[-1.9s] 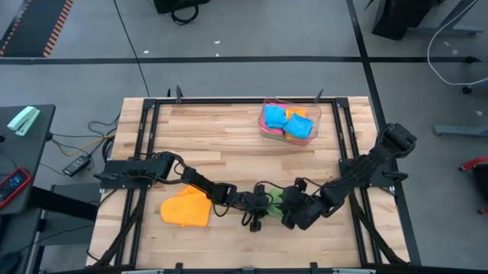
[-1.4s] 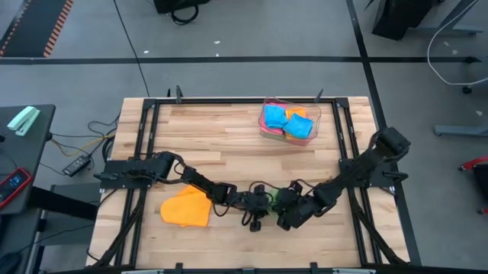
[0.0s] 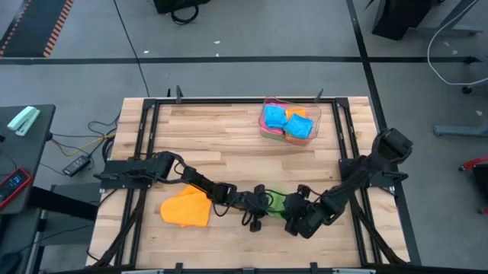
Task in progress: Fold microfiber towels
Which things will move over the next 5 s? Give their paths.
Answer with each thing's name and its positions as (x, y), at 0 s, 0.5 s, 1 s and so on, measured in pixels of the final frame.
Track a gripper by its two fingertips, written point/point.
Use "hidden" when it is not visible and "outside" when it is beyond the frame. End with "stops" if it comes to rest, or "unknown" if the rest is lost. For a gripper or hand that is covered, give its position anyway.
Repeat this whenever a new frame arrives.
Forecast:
green microfiber towel: (278, 204) (278, 204) (278, 204) (278, 204) (278, 204) (279, 204) (280, 203) (281, 200) (283, 195) (284, 183) (283, 157)
robot's left gripper: (274, 212)/(274, 212) (274, 212)/(274, 213) (271, 214)/(270, 217) (257, 218)/(255, 221) (271, 214)/(266, 221) (278, 210)/(271, 215) (277, 200)/(269, 205) (273, 197)/(268, 200) (274, 192)/(274, 193) (276, 184)/(275, 185) (279, 154)/(278, 155)
robot's right gripper: (281, 212)/(284, 202) (278, 211)/(282, 201) (284, 205)/(288, 195) (283, 201)/(287, 191) (289, 196)/(294, 186) (290, 197)/(295, 187) (290, 198)/(295, 188) (290, 198)/(294, 188) (292, 198)/(296, 188) (295, 195)/(300, 185) (299, 192)/(304, 181)

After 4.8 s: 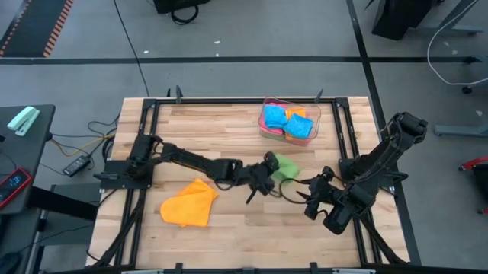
green microfiber towel: (284, 167) (283, 142) (282, 116) (279, 113) stops
robot's left gripper: (278, 170)/(278, 170) (280, 127)/(280, 128) (279, 112)/(279, 113) (272, 112)/(272, 113) (277, 123)/(274, 131) (278, 128)/(276, 135) (273, 159)/(273, 161) (251, 199)/(251, 200) (232, 215)/(232, 216) (210, 224)/(209, 228) (204, 219)/(202, 229)
robot's right gripper: (297, 191)/(302, 181) (300, 189)/(305, 178) (300, 186)/(305, 175) (300, 187)/(305, 177) (300, 188)/(305, 178) (301, 190)/(305, 180) (301, 192)/(306, 181) (311, 216)/(313, 205) (304, 211)/(307, 199) (300, 205)/(303, 194) (299, 205)/(302, 194)

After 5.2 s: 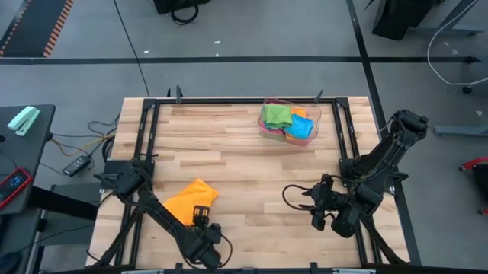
orange microfiber towel: (189, 205) (190, 205) (192, 204) (194, 204) (196, 206) (204, 211) (209, 209) (213, 206) (236, 186) (244, 174) (244, 174)
robot's left gripper: (203, 220)/(201, 229) (204, 220)/(204, 221) (208, 216)/(208, 216) (207, 213)/(207, 214) (214, 215)/(214, 215) (230, 212)/(230, 213) (236, 208)/(236, 208) (249, 191)/(249, 191) (261, 154)/(262, 154) (251, 153)/(250, 164) (236, 178)/(235, 187)
robot's right gripper: (299, 205)/(302, 194) (297, 206)/(300, 195) (285, 208)/(287, 196) (263, 205)/(264, 194) (238, 208)/(236, 197) (237, 213)/(234, 202) (241, 217)/(237, 205) (280, 211)/(279, 200) (295, 209)/(295, 197) (288, 197)/(291, 185) (280, 191)/(284, 179)

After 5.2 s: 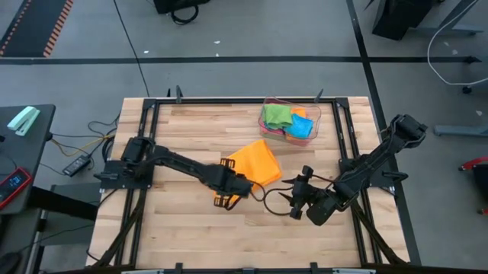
orange microfiber towel: (244, 174) (244, 174) (244, 174) (243, 174) (242, 176) (242, 176) (242, 176) (243, 176) (243, 177) (241, 188) (240, 194)
robot's left gripper: (229, 179)/(228, 187) (223, 175)/(222, 182) (223, 178)/(223, 180) (235, 194)/(235, 196) (230, 207)/(228, 213) (210, 177)/(208, 187) (208, 169)/(206, 175) (211, 174)/(208, 178) (209, 176)/(209, 177) (212, 208)/(212, 208) (222, 222)/(222, 228)
robot's right gripper: (279, 192)/(282, 181) (277, 189)/(281, 178) (277, 189)/(281, 178) (277, 189)/(281, 178) (277, 189)/(281, 178) (277, 189)/(281, 178) (277, 189)/(281, 178) (277, 189)/(281, 178) (277, 189)/(281, 178) (273, 188)/(276, 178) (266, 183)/(268, 173)

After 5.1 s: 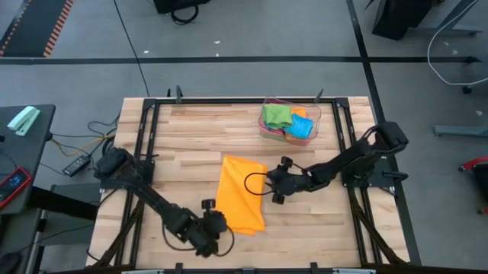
orange microfiber towel: (240, 195) (240, 195) (239, 197) (238, 200) (236, 201) (234, 202) stops
robot's left gripper: (223, 220)/(224, 228) (229, 217)/(228, 230) (227, 219)/(227, 225) (225, 225)/(225, 225) (218, 227)/(218, 227) (211, 229)/(211, 230) (207, 229)/(207, 238) (220, 219)/(220, 226) (230, 220)/(228, 225) (241, 198)/(242, 203) (241, 202)/(241, 207)

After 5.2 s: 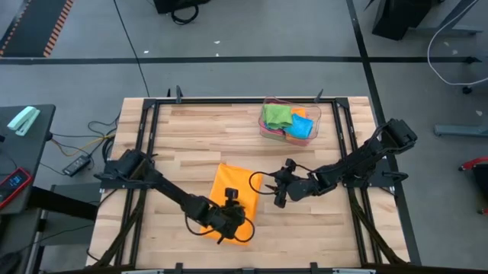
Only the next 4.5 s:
orange microfiber towel: (232, 203) (232, 204) (233, 205) (237, 203) (241, 201) (245, 200) stops
robot's left gripper: (245, 207)/(244, 212) (235, 204)/(235, 209) (232, 208)/(231, 214) (248, 200)/(248, 202) (244, 203)/(244, 205) (237, 196)/(237, 197) (228, 191)/(228, 192) (229, 187)/(229, 189) (228, 187)/(229, 189) (224, 179)/(225, 182)
robot's right gripper: (265, 185)/(269, 175) (265, 185)/(269, 175) (265, 186)/(268, 175) (265, 187)/(268, 177) (266, 183)/(270, 174) (263, 182)/(268, 172) (261, 171)/(267, 162) (259, 170)/(266, 162) (259, 169)/(263, 164) (261, 171)/(262, 171)

